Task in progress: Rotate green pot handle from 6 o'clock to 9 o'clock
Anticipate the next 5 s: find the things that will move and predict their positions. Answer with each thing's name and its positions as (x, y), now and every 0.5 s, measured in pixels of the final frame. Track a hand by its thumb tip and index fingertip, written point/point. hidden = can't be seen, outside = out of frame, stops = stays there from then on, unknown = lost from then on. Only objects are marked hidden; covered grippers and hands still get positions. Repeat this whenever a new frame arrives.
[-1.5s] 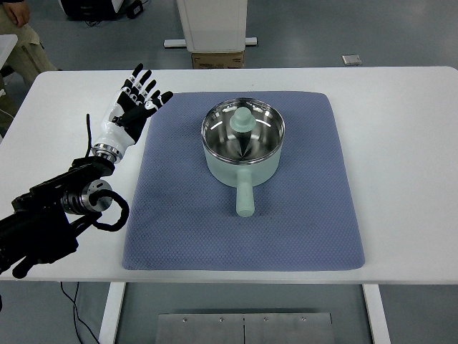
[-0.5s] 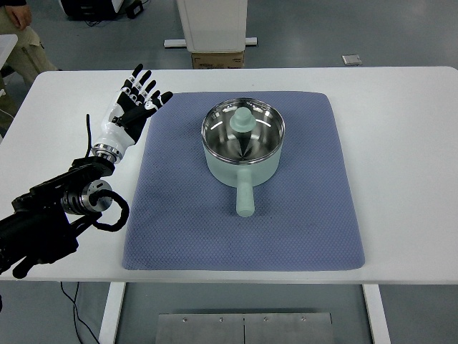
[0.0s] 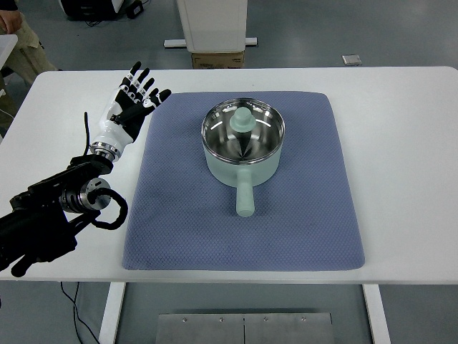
black and white robot hand: (170, 92)/(139, 63) (167, 91)/(138, 59) (164, 91)/(136, 55) (151, 74)/(121, 28) (150, 53)/(115, 4) (165, 56)/(137, 0) (182, 66)/(165, 0) (199, 79)/(195, 0) (212, 98)/(227, 0) (218, 128)/(253, 23) (216, 162)/(270, 72)

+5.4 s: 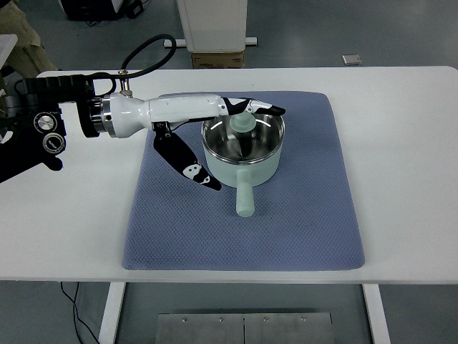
black and white robot hand: (220, 188)/(284, 112) (233, 212)/(308, 155) (235, 220)/(315, 179) (233, 227)/(314, 197) (230, 234)/(311, 213) (222, 237)/(301, 223) (214, 240)/(292, 229) (209, 239)/(284, 231) (204, 236)/(278, 232) (200, 234)/(274, 231) (198, 230)/(271, 229)

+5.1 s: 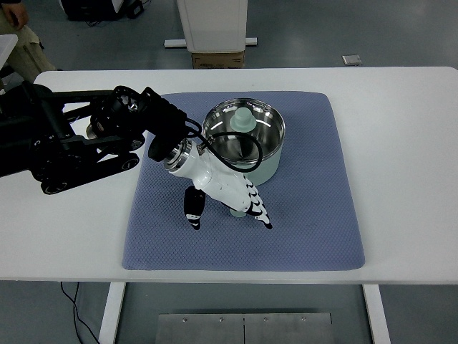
green pot with lid: (243, 146) (242, 146) (241, 146) (238, 146) (234, 146) (230, 145) (226, 143) (224, 142) (222, 141) (221, 140) (219, 139)
black and white robot hand: (198, 229)/(271, 228) (189, 222)/(263, 223) (181, 216)/(256, 221) (171, 213)/(243, 220) (156, 207)/(228, 214) (142, 203)/(213, 209) (129, 199)/(200, 204) (119, 194)/(190, 198) (112, 190)/(182, 193) (104, 185)/(174, 187) (96, 180)/(165, 179)

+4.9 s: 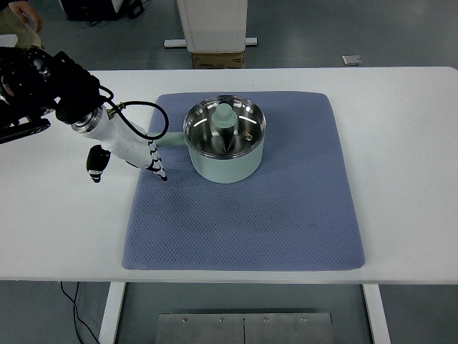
black and white robot hand: (97, 181)/(166, 180) (95, 180)/(164, 177) (116, 200)/(186, 195) (149, 217)/(221, 208) (195, 220)/(271, 196) (233, 207)/(306, 164) (262, 161)/(316, 87) (256, 108)/(284, 28) (224, 62)/(226, 4) (199, 53)/(182, 0) (181, 55)/(147, 0)

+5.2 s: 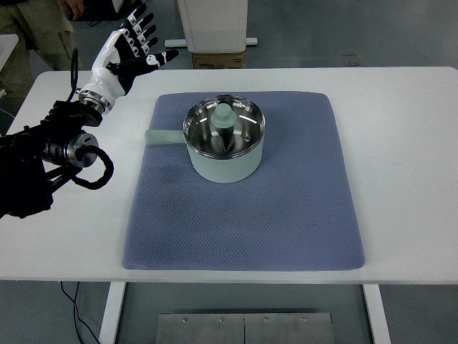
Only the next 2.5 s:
black and white robot hand: (177, 52)/(141, 0) (173, 66)/(137, 32) (176, 72)/(139, 43) (173, 78)/(136, 50) (172, 85)/(136, 57) (176, 89)/(141, 61)

